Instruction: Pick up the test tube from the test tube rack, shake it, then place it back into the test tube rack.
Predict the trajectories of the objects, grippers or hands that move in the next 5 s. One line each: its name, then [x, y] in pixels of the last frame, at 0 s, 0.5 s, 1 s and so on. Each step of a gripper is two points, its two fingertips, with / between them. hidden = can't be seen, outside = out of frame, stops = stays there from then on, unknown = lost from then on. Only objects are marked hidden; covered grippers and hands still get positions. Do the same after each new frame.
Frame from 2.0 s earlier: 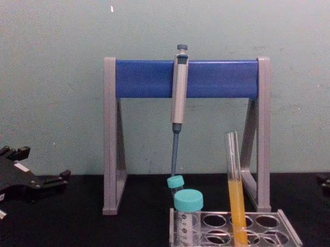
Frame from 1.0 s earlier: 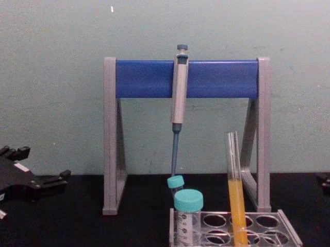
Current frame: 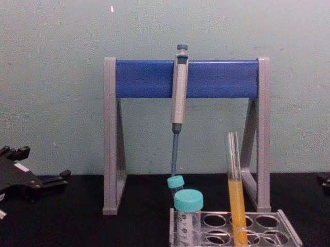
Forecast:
robot's right gripper: [322, 178]/outside [322, 178]/outside [315, 176]/outside [280, 186]/[314, 168] [246, 201]/[277, 185] [221, 188]/[252, 173] [209, 189]/[240, 175] [209, 191]/[240, 177] [215, 188]/[234, 179] [222, 185]/[230, 181] [222, 183]/[230, 180]

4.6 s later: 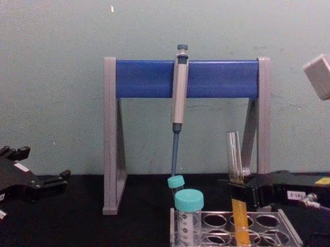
glass test tube with orange liquid: [238, 193] [241, 189] [243, 185] [247, 162] [246, 139] [243, 118] [251, 121] [250, 136] [237, 125] [241, 123] [258, 131]
robot's right gripper: [222, 185]/[230, 181] [222, 181]/[229, 177] [227, 176]/[234, 172] [231, 152]/[239, 148] [234, 113]/[242, 109] [227, 103]/[235, 100] [255, 112]/[263, 109] [242, 128]/[249, 124] [208, 112]/[215, 109] [225, 107]/[233, 104] [238, 110]/[246, 106]

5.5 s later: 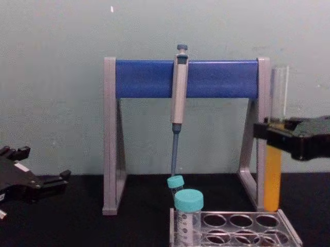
glass test tube with orange liquid: [276, 139] [240, 129] [230, 122] [243, 123] [258, 131] [247, 140] [228, 126] [240, 119] [243, 122] stops
robot's right gripper: [257, 129]/[266, 125] [211, 126]/[219, 122] [218, 111]/[226, 108] [226, 113]/[235, 110] [248, 120]/[256, 117] [226, 137]/[234, 133] [207, 109]/[215, 106] [227, 110]/[236, 108] stops

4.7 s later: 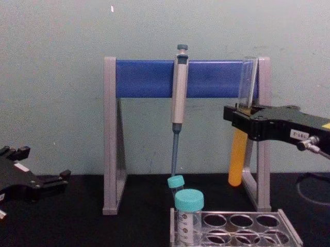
glass test tube with orange liquid: [243, 121] [244, 121] [245, 120] [247, 133] [248, 145] [248, 154] [248, 162] [247, 170] [246, 179] [244, 187] [244, 191]
robot's right gripper: [228, 111]/[237, 109] [229, 111]/[238, 108] [230, 110]/[239, 107] [237, 124]/[245, 120] [232, 136]/[240, 132] [232, 142]/[240, 138] [231, 150]/[239, 146] [231, 160]/[238, 156] [230, 170]/[238, 166] [228, 178]/[235, 174] [228, 184]/[235, 179]

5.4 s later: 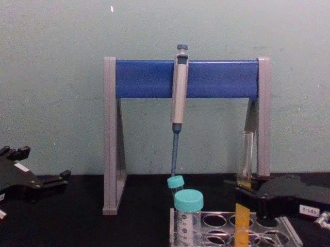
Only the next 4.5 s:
robot's right gripper: [228, 186]/[235, 181] [228, 185]/[236, 181] [221, 188]/[239, 178] [215, 192]/[246, 174] [225, 192]/[255, 174] [277, 167]/[312, 152] [305, 194]/outside [298, 225]/outside stops

